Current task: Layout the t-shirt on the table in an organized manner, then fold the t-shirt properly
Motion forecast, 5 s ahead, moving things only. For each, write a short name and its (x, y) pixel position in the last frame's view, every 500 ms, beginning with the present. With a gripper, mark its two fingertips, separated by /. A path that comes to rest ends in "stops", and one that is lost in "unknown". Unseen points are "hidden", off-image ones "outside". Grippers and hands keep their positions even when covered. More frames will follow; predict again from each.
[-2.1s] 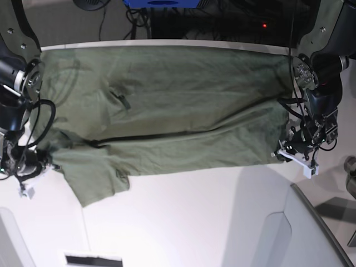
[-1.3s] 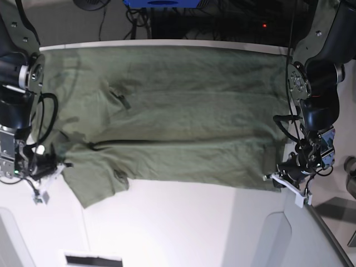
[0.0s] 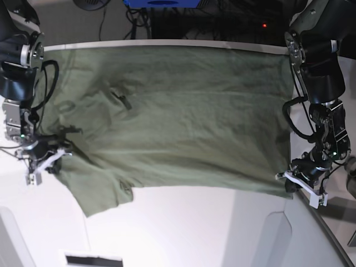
green t-shirt: (162, 121) (162, 120) (161, 120) (161, 118) (158, 114) (156, 111) (155, 109) stops
robot's left gripper: (291, 191)/(290, 191) (289, 189)/(288, 189) (290, 180)/(289, 180) (292, 179)/(291, 180) (294, 156)/(294, 156) (292, 141)/(291, 141) stops
robot's right gripper: (59, 176)/(58, 176) (58, 182)/(57, 182) (64, 184)/(63, 184) (60, 178)/(59, 178) (60, 169)/(59, 169) (62, 150)/(61, 150) (73, 160)/(45, 167) (55, 168)/(35, 167) (67, 158)/(45, 158) (67, 157)/(45, 158) (70, 152)/(48, 152)

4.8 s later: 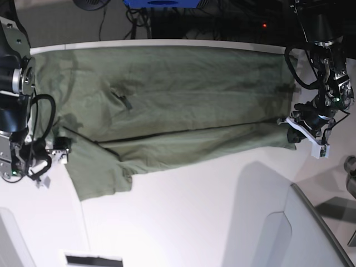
green t-shirt: (154, 108) (154, 108) (158, 112) (160, 115) (161, 116) (162, 116) (160, 114) (158, 104) (156, 95) (156, 92) (156, 91)
robot's left gripper: (292, 141)/(291, 142) (292, 141)/(291, 141) (295, 156)/(294, 156) (300, 179)/(299, 179) (301, 176)/(300, 176) (303, 180)/(302, 180) (301, 172)/(300, 172) (301, 153)/(301, 153) (300, 138)/(299, 138) (300, 124)/(300, 124) (298, 121)/(297, 120)
robot's right gripper: (70, 148)/(48, 148) (63, 152)/(59, 152) (57, 166)/(56, 166) (59, 183)/(58, 183) (64, 191)/(63, 191) (56, 186)/(55, 186) (60, 165)/(59, 165) (45, 163)/(44, 163) (39, 139)/(38, 139) (42, 126)/(41, 126) (42, 118)/(42, 118)

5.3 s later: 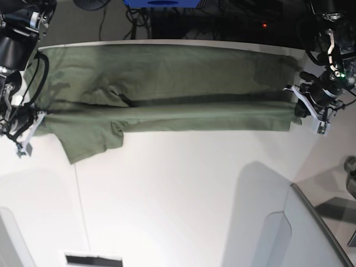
robot's left gripper: (299, 116)/(298, 116) (292, 109)/(291, 109) (292, 109)/(291, 109) (300, 112)/(286, 107) (287, 123)/(286, 123) (289, 113)/(289, 113) (291, 113)/(291, 113) (292, 115)/(292, 115) (293, 116)/(293, 116) (296, 116)/(296, 116) (296, 120)/(296, 119)
robot's right gripper: (41, 121)/(40, 121) (44, 111)/(43, 111) (44, 106)/(43, 106) (53, 104)/(35, 105) (36, 136)/(17, 137) (67, 154)/(50, 155) (68, 151)/(66, 151) (62, 147)/(61, 147) (69, 110)/(68, 110) (70, 71)/(70, 71) (72, 62)/(72, 63)

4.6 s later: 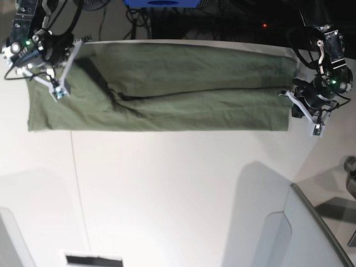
green t-shirt: (158, 88) (158, 88) (158, 88) (158, 88) (158, 88) (158, 88) (158, 88) (158, 88) (157, 91) (169, 94) (166, 95)
robot's left gripper: (296, 116)/(296, 116) (296, 120)/(296, 120) (296, 119)/(296, 119) (296, 118)/(296, 118) (296, 119)/(296, 119) (295, 116)/(295, 116) (294, 108)/(294, 108) (305, 98)/(286, 102) (276, 100)/(275, 100) (302, 124)/(301, 124) (263, 104)/(260, 103)
robot's right gripper: (72, 66)/(71, 67) (71, 67)/(71, 67) (73, 99)/(72, 100) (80, 80)/(79, 80) (98, 72)/(79, 77) (89, 78)/(86, 79) (69, 89)/(68, 89) (73, 83)/(72, 83) stops

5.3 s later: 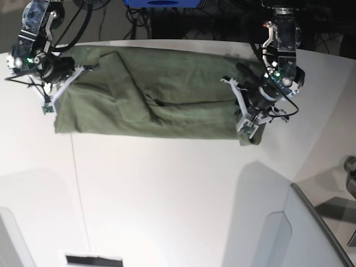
robot's left gripper: (240, 116)/(237, 115) (197, 110)/(194, 108) (196, 113)/(193, 111) (195, 116)/(180, 104) (158, 118)/(146, 100) (245, 122)/(244, 122) (277, 111)/(277, 111) (298, 108)/(297, 108) (299, 104)/(299, 104) (299, 104)/(299, 104) (306, 105)/(306, 105)
robot's right gripper: (73, 85)/(73, 85) (73, 85)/(73, 85) (73, 86)/(73, 86) (73, 87)/(73, 87) (73, 89)/(73, 89) (118, 109)/(118, 109) (59, 115)/(44, 111) (59, 101)/(46, 90) (91, 96)/(79, 89) (90, 86)/(89, 86) (87, 118)/(86, 118)

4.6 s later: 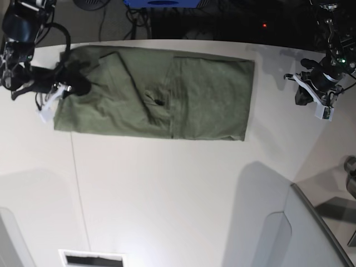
green t-shirt: (151, 93) (162, 95) (173, 97) (184, 100) stops
robot's left gripper: (299, 104)/(299, 104) (312, 102)/(311, 102) (316, 86)/(316, 85) (298, 82)/(298, 82) (299, 81)/(299, 81) (299, 81)/(299, 81) (300, 82)/(300, 82) (306, 84)/(306, 84) (309, 85)/(308, 85) (331, 86)/(331, 86) (331, 86)/(330, 86)
robot's right gripper: (90, 92)/(89, 92) (122, 116)/(120, 116) (178, 108)/(177, 107) (199, 97)/(198, 97) (207, 104)/(205, 104) (205, 110)/(203, 110) (215, 107)/(207, 108) (228, 99)/(217, 102) (244, 98)/(233, 103) (172, 119)/(172, 119) (178, 99)/(177, 99)

